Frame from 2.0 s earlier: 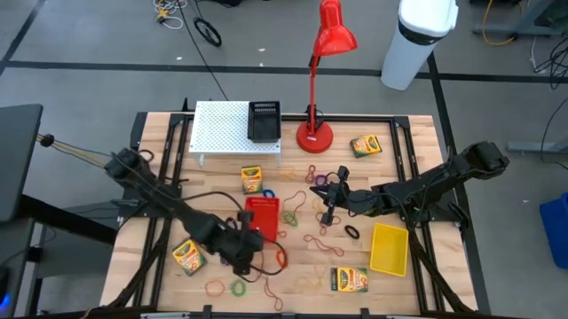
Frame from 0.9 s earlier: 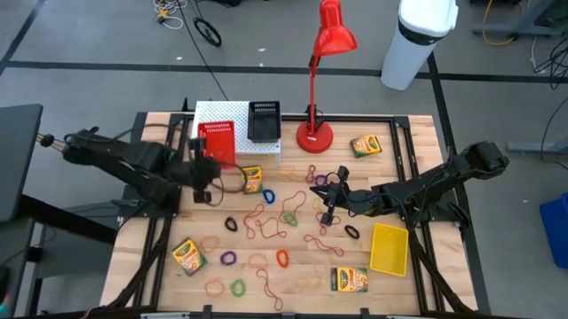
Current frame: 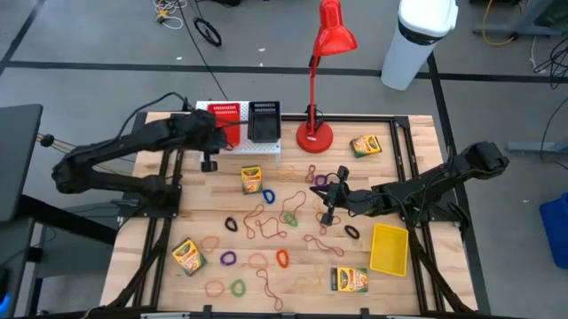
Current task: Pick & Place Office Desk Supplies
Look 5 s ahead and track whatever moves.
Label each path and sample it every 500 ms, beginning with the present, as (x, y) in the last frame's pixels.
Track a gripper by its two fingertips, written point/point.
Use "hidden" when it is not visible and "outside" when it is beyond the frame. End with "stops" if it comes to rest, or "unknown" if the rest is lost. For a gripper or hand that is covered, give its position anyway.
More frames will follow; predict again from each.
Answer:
robot's left gripper: (227, 145)/(227, 145) (234, 144)/(234, 145) (234, 143)/(234, 146) (235, 137)/(236, 141) (233, 134)/(234, 140) (229, 142)/(230, 146) (242, 181)/(242, 182) (255, 191)/(255, 191) (267, 200)/(267, 200) (268, 207)/(268, 207) (269, 206)/(268, 207)
robot's right gripper: (310, 189)/(310, 188) (310, 189)/(310, 188) (310, 189)/(310, 188) (310, 189)/(310, 188) (310, 189)/(310, 188) (310, 189)/(310, 188) (310, 189)/(310, 187) (309, 188)/(310, 187) (309, 189)/(310, 187) (328, 207)/(328, 206) (363, 227)/(364, 225)

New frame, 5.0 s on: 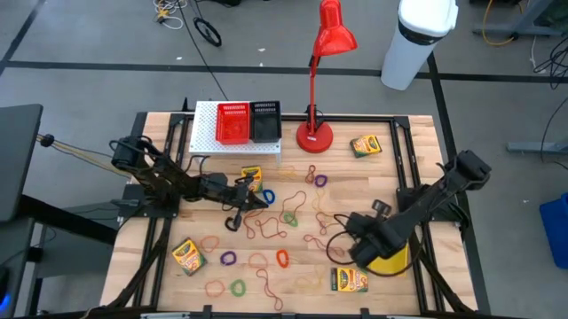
yellow plastic basket: (389, 249) (389, 249) (392, 253) (392, 253) (392, 253) (392, 253) (392, 253) (384, 254) (351, 246) (296, 227) (278, 225)
robot's left gripper: (269, 206)/(268, 207) (269, 206)/(268, 207) (269, 206)/(268, 207) (269, 206)/(268, 207) (268, 207)/(268, 207) (268, 208)/(268, 208) (268, 208)/(268, 208) (268, 207)/(268, 208) (263, 207)/(262, 207) (245, 195)/(245, 195) (245, 194)/(245, 195)
robot's right gripper: (363, 227)/(364, 225) (387, 224)/(390, 217) (382, 225)/(384, 218) (382, 228)/(384, 220) (378, 231)/(379, 223) (377, 233)/(379, 222) (380, 234)/(381, 226) (384, 230)/(384, 228) (354, 222)/(354, 221) (295, 202)/(295, 202) (271, 203)/(271, 202)

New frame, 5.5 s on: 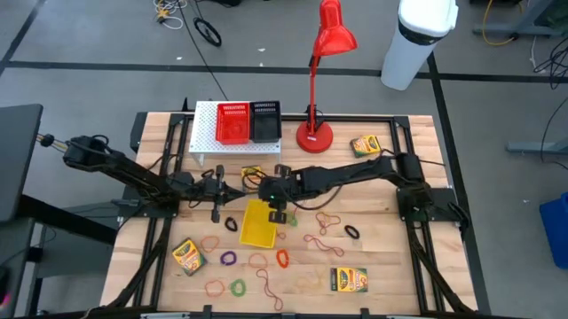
yellow plastic basket: (259, 223) (259, 225) (259, 225) (259, 225) (259, 225) (259, 225) (259, 225) (258, 213) (237, 189) (211, 163) (192, 146)
robot's left gripper: (245, 194)/(245, 195) (254, 210)/(254, 211) (252, 234)/(251, 240) (262, 245)/(261, 257) (262, 239)/(261, 249) (259, 241)/(258, 248) (260, 243)/(259, 249) (256, 237)/(256, 238) (238, 206)/(238, 207) (216, 175)/(217, 175) (197, 170)/(197, 171)
robot's right gripper: (268, 200)/(269, 193) (283, 200)/(284, 199) (302, 186)/(302, 186) stops

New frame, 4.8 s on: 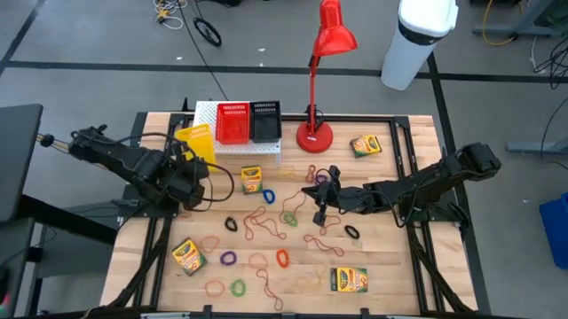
yellow plastic basket: (196, 147) (189, 144) (196, 134) (198, 128) stops
robot's left gripper: (201, 171)/(201, 171) (192, 165)/(192, 166) (197, 154)/(198, 154) (199, 147)/(199, 148) (199, 144)/(199, 145) (203, 144)/(203, 144) (202, 141)/(202, 144) (203, 141)/(204, 147) (205, 141)/(206, 146) (207, 140)/(208, 145) (194, 130)/(194, 130)

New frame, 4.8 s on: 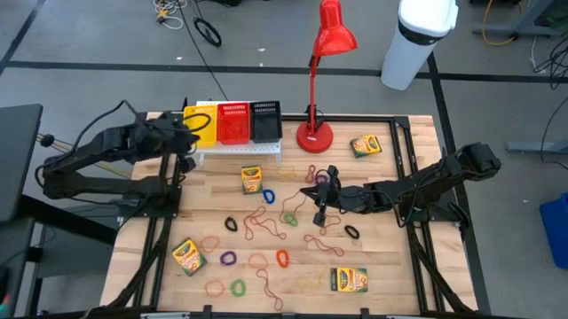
robot's left gripper: (200, 137)/(200, 138) (188, 121)/(188, 121) (192, 115)/(192, 115) (205, 115)/(205, 115) (213, 116)/(213, 116) (215, 114)/(215, 114) (212, 111)/(212, 111) (219, 132)/(219, 133) (246, 189)/(246, 190) (262, 215)/(262, 216) (264, 227)/(263, 233)
robot's right gripper: (300, 190)/(301, 189) (300, 189)/(301, 188) (300, 190)/(301, 189) (300, 190)/(301, 189) (300, 190)/(301, 189) (300, 190)/(301, 189) (300, 190)/(301, 189) (298, 192)/(298, 191) (307, 198)/(307, 198) (310, 211)/(310, 211) (309, 212)/(309, 211)

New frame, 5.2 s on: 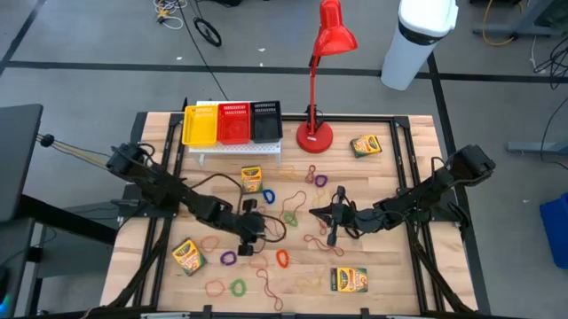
long red rubber band: (270, 228) (270, 228) (271, 228) (273, 222) (268, 191) (259, 149) (260, 126) (266, 128) stops
robot's left gripper: (266, 227)/(266, 235) (265, 219)/(264, 231) (264, 227)/(263, 230) (266, 218)/(266, 218) (263, 184)/(263, 184) (259, 130)/(259, 130) (262, 101)/(262, 101) (266, 105)/(268, 107) (255, 110)/(259, 115) (267, 174)/(267, 175) (260, 204)/(260, 205)

